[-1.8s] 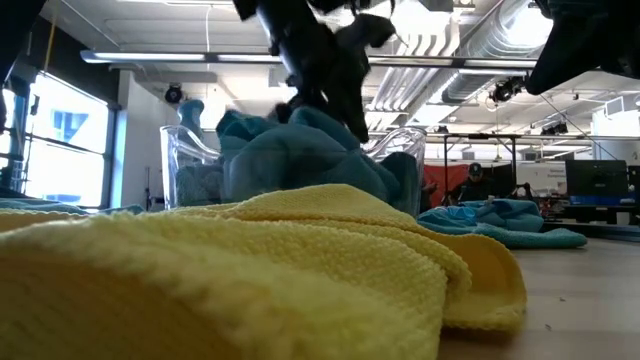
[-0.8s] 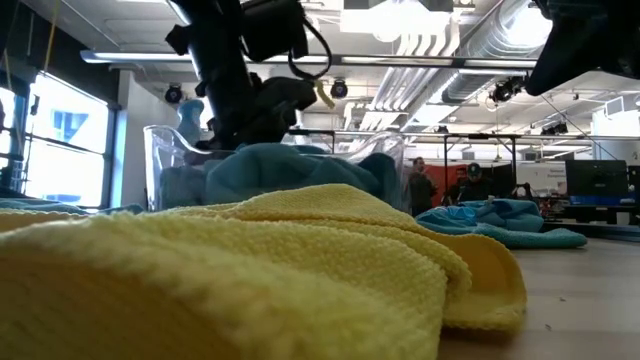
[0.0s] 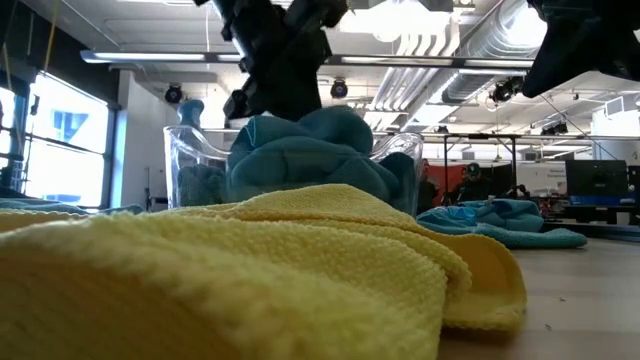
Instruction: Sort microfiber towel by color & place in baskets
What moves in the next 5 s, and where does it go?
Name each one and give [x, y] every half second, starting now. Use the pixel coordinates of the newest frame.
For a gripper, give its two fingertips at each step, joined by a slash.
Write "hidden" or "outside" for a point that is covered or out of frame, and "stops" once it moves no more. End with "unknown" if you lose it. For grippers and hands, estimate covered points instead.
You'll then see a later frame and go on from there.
robot's left gripper: [314, 138]/[322, 131] [276, 110]/[284, 106] [242, 76]/[252, 68] [130, 4]/outside outside outside outside [9, 55]/outside [37, 65]/[26, 50] [79, 47]/[72, 32] [83, 42]/[76, 27]
robot's right gripper: [526, 97]/[526, 97] [527, 98]/[527, 98] [532, 100]/[532, 100] [498, 22]/[499, 45] outside outside outside outside outside outside outside

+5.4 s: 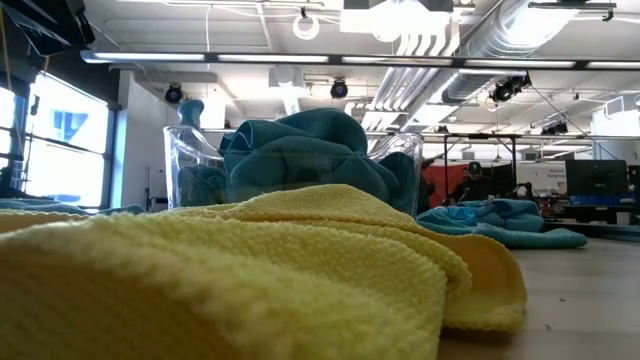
yellow microfiber towel: hidden hidden hidden hidden [483, 66] [356, 104] hidden hidden hidden hidden hidden
robot's left gripper: [85, 42]/[77, 28] [83, 42]/[75, 27] [80, 41]/[72, 26] [75, 43]/[67, 28] [91, 62]/[85, 50] [125, 86]/[123, 78] [157, 105]/[159, 101] [160, 108]/[164, 104] [160, 108]/[165, 104] [161, 108]/[165, 103] [146, 104]/[149, 97]
robot's right gripper: outside outside outside outside [471, 2]/[471, 2] [346, 52]/[346, 52] [348, 141]/[348, 141] [338, 219]/[338, 219] [332, 211]/[338, 213] [335, 172]/[343, 175] [379, 130]/[385, 132]

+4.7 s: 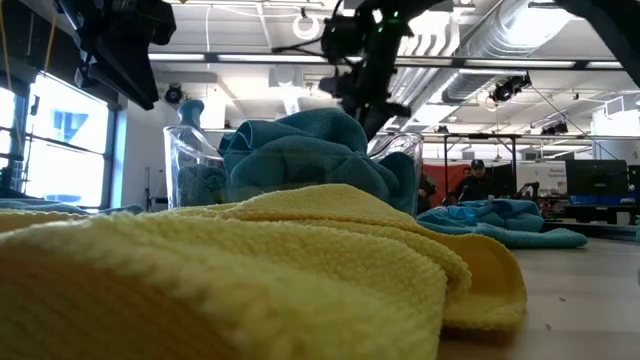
teal microfiber towel: [307, 162] [307, 162] [307, 162] [307, 162] [307, 162] [307, 162] [307, 162] [307, 162] [307, 163] [310, 166] [318, 170]
teal microfiber towel: [60, 218] [60, 218] [60, 218] [60, 218] [61, 217] [69, 181] [158, 75] [247, 51] [249, 86] [223, 116] [236, 134]
robot's left gripper: [155, 108]/[159, 102] [138, 99]/[140, 92] [130, 137]/[131, 134] [99, 170]/[104, 169] [47, 243]/[54, 245] [46, 195]/[47, 195] outside outside [227, 27]/[227, 27] [240, 89]/[240, 89] [227, 177]/[227, 177]
robot's right gripper: [349, 145]/[358, 148] [410, 124]/[411, 124] [488, 113]/[488, 114] [513, 115]/[513, 115] [528, 114]/[528, 114] [526, 113]/[526, 114] [525, 112]/[525, 112] [522, 111]/[522, 111] [517, 107]/[517, 107] [507, 103]/[507, 103] [507, 103]/[507, 103]

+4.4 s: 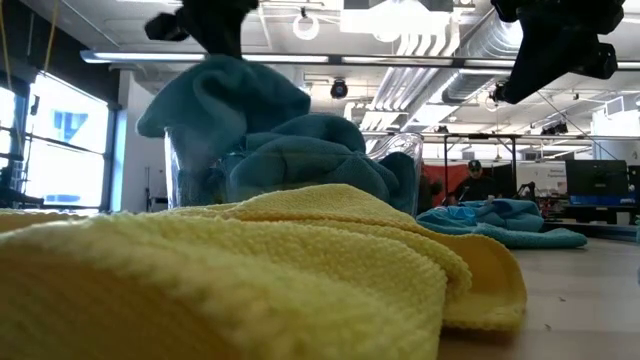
clear plastic basket: [294, 192] [302, 192] [310, 193] [318, 193] [324, 194] stops
teal microfiber towel: [308, 165] [317, 169] [325, 173] [334, 177] [339, 175] stops
teal microfiber towel: [220, 112] [233, 131] [247, 149] [260, 168] [260, 164] stops
robot's left gripper: [237, 75]/[237, 75] [230, 161]/[230, 161] [231, 218]/[231, 218] [253, 216]/[255, 217] [264, 147]/[268, 145] [239, 52]/[243, 42] [48, 24]/[56, 16] outside outside outside outside

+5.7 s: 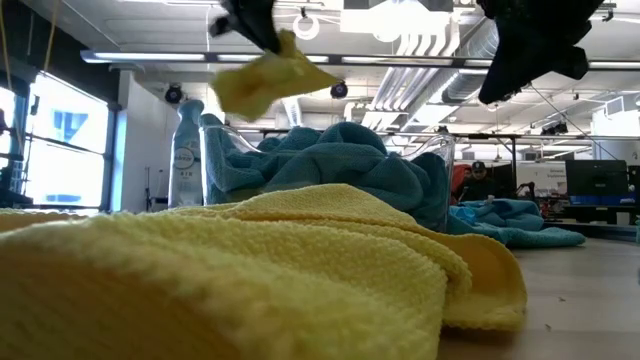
robot's left gripper: [273, 54]/[273, 54] [288, 143]/[288, 143] [284, 193]/[285, 193] [287, 186]/[292, 186] [285, 156]/[291, 155] [283, 94]/[288, 91] [251, 70]/[255, 67] [164, 97]/[166, 91] [124, 107]/[123, 100] stops
robot's right gripper: [481, 104]/[481, 104] [458, 118]/[458, 118] [452, 124]/[452, 124] [452, 126]/[452, 126] [472, 141]/[472, 141] [503, 160]/[503, 160] [507, 140]/[507, 140] [581, 139]/[581, 139] outside outside outside

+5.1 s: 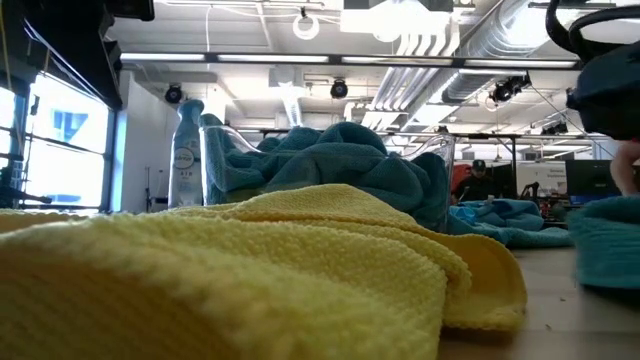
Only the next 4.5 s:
teal microfiber towel: [342, 174] [342, 174] [342, 174] [343, 178] [343, 186] [340, 194] [335, 194] [340, 192] [350, 189] [352, 185]
teal microfiber towel: [618, 242] [516, 142] [422, 86] [398, 118] [383, 148] [381, 163] [377, 162] [385, 158] [393, 150] [390, 139]
robot's left gripper: [125, 107]/[122, 100] [139, 110]/[138, 104] [141, 110]/[140, 104] [147, 112]/[148, 107] stops
robot's right gripper: outside [514, 103]/[515, 105] [419, 55]/[419, 55] [366, 106]/[366, 106] [370, 164]/[370, 164] [371, 202]/[371, 202] [371, 200]/[375, 205] [373, 200]/[380, 205] [375, 173]/[382, 180] [371, 134]/[378, 146]

